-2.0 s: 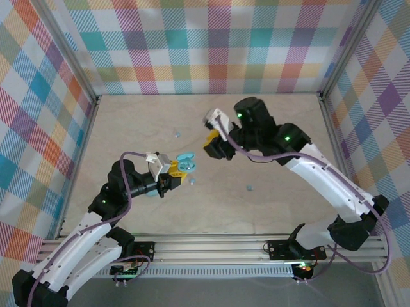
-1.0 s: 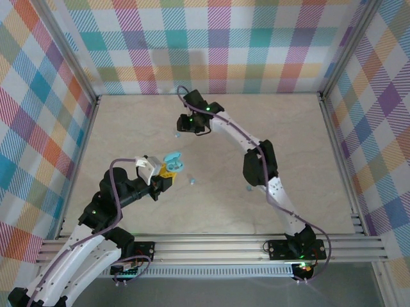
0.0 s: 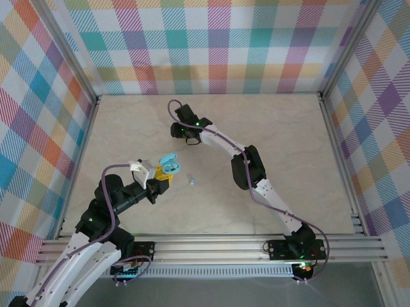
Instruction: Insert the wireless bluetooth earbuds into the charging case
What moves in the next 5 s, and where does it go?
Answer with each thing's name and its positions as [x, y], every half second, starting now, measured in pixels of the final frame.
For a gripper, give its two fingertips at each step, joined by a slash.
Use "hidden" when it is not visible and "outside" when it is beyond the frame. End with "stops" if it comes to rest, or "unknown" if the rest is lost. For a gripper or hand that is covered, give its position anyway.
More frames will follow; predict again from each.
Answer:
light blue charging case: [169, 164] [169, 164] [169, 164] [169, 163] [173, 161] [178, 159] [182, 155] [184, 152] stops
robot's left gripper: [167, 170]/[172, 174] [167, 170]/[171, 175] [167, 170]/[171, 174] [166, 171]/[170, 175] [168, 166]/[173, 170] [175, 165]/[179, 169] [177, 161]/[181, 165] [181, 157]/[185, 161] stops
robot's right gripper: [173, 132]/[180, 132] [175, 133]/[180, 132] [178, 135]/[181, 135] [184, 140]/[188, 140] [207, 152]/[210, 151] [214, 146]/[217, 145] [221, 146]/[224, 146] [210, 151]/[212, 151] [192, 150]/[194, 149] [182, 153]/[185, 151] [182, 154]/[185, 152]

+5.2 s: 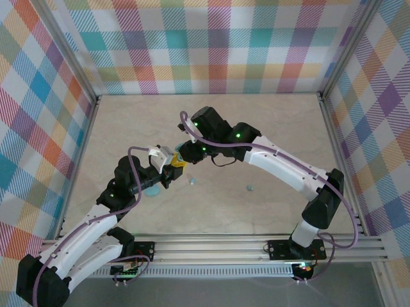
light blue charging case: [184, 152] [184, 153] [184, 153] [189, 151] [195, 151] [201, 153] [201, 151] [201, 148] [203, 144] stops
robot's left gripper: [181, 157]/[185, 162] [181, 159]/[185, 163] [181, 159]/[185, 163] [184, 160]/[187, 164] [192, 155]/[195, 160] [197, 157]/[199, 162] [196, 152]/[199, 157] [196, 150]/[199, 155] [199, 146]/[202, 151] [200, 145]/[203, 150] [183, 137]/[200, 154]
robot's right gripper: [182, 154]/[186, 152] [180, 155]/[185, 152] [179, 156]/[185, 152] [183, 143]/[190, 139] [200, 131]/[207, 129] [200, 144]/[205, 143] [212, 142]/[219, 142] [205, 139]/[213, 143] [202, 141]/[208, 145] [200, 142]/[202, 145] [202, 140]/[205, 143]

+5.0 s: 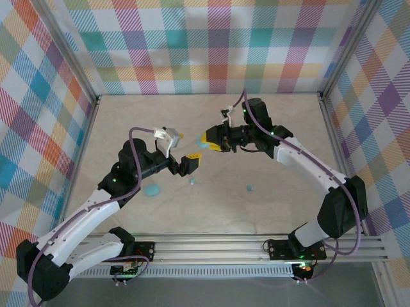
robot's left gripper: [183, 137]/[200, 154] [162, 149]/[183, 158] [145, 168]/[166, 164] [143, 173]/[164, 166] [137, 177]/[159, 169] [140, 184]/[164, 179] [135, 199]/[158, 190] [124, 214]/[139, 197] [123, 216]/[135, 197] [125, 214]/[136, 194] [127, 214]/[138, 193]
robot's right gripper: [202, 140]/[205, 143] [205, 141]/[209, 144] [199, 139]/[202, 142] [199, 140]/[206, 144] [209, 142]/[217, 146] [214, 147]/[223, 150] [184, 162]/[194, 157] [169, 184]/[170, 172] [157, 194]/[155, 181] [155, 199]/[153, 186] [154, 194]/[153, 186]

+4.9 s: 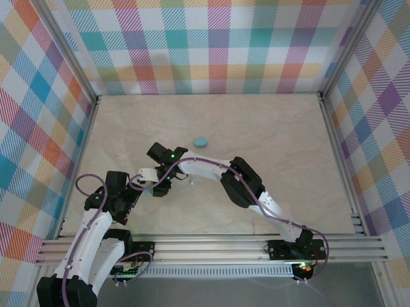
light blue charging case: [152, 189] [156, 188] hidden hidden [217, 176] [217, 176] [217, 176] hidden hidden [218, 159] [222, 159]
robot's left gripper: [127, 214]/[138, 193] [132, 210]/[144, 190] [142, 195]/[154, 178] [166, 176]/[181, 164] [176, 166]/[192, 156] [191, 168]/[209, 165] [207, 175]/[223, 176] [208, 176]/[220, 178] [209, 175]/[217, 178] [214, 160]/[221, 164] [219, 161]/[224, 167]
robot's right gripper: [154, 195]/[153, 186] [159, 192]/[161, 185] [184, 174]/[189, 168] [219, 175]/[226, 172] [205, 176]/[219, 174] [229, 164]/[243, 166] [243, 162]/[257, 167] [244, 160]/[257, 166] [245, 157]/[256, 164] [234, 149]/[241, 155] [226, 154]/[232, 160]

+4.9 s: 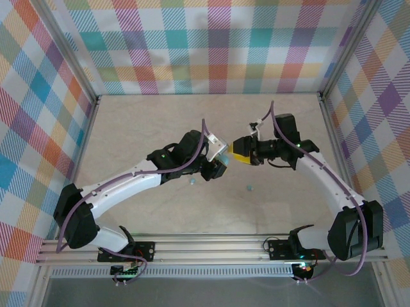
light blue charging case: [221, 159] [224, 160] [222, 159] [221, 157] [220, 152] [221, 148] [222, 144] [219, 138] [217, 134] stops
robot's left gripper: [218, 161]/[224, 167] [221, 162]/[226, 168] [221, 161]/[226, 167] [201, 148]/[216, 161] [201, 154]/[215, 169] [209, 149]/[221, 162] [200, 133]/[211, 143] [204, 135]/[212, 145] [210, 137]/[216, 145] [211, 137]/[216, 143] [213, 135]/[217, 141]
robot's right gripper: [228, 151]/[234, 157] [224, 158]/[230, 163] [222, 161]/[225, 163] [221, 154]/[223, 157] [221, 148]/[223, 151] [222, 144]/[224, 148] [224, 139]/[225, 143] [222, 132]/[222, 136] [219, 130]/[219, 135] [217, 132]/[217, 136] [216, 133]/[216, 137]

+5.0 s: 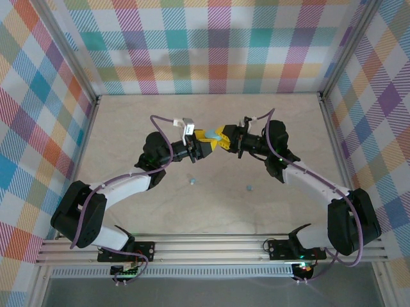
light blue charging case: [213, 135] [214, 137] [215, 139] [213, 142] [209, 146] [207, 149] [207, 149] [207, 150] [206, 148] stops
robot's left gripper: [213, 135]/[217, 141] [213, 136]/[217, 142] [214, 140]/[216, 144] [213, 142]/[214, 147] [205, 148]/[207, 153] [205, 151]/[207, 156] [205, 152]/[207, 156] [205, 152]/[207, 157] [205, 150]/[207, 155] [204, 148]/[207, 153] [208, 153]/[210, 157]
robot's right gripper: [216, 133]/[216, 137] [216, 134]/[215, 138] [218, 135]/[217, 140] [222, 137]/[223, 148] [233, 143]/[240, 140] [217, 158]/[222, 152] [215, 148]/[221, 144] [215, 148]/[222, 144] [211, 156]/[217, 149] [210, 150]/[217, 145] [214, 138]/[223, 136]

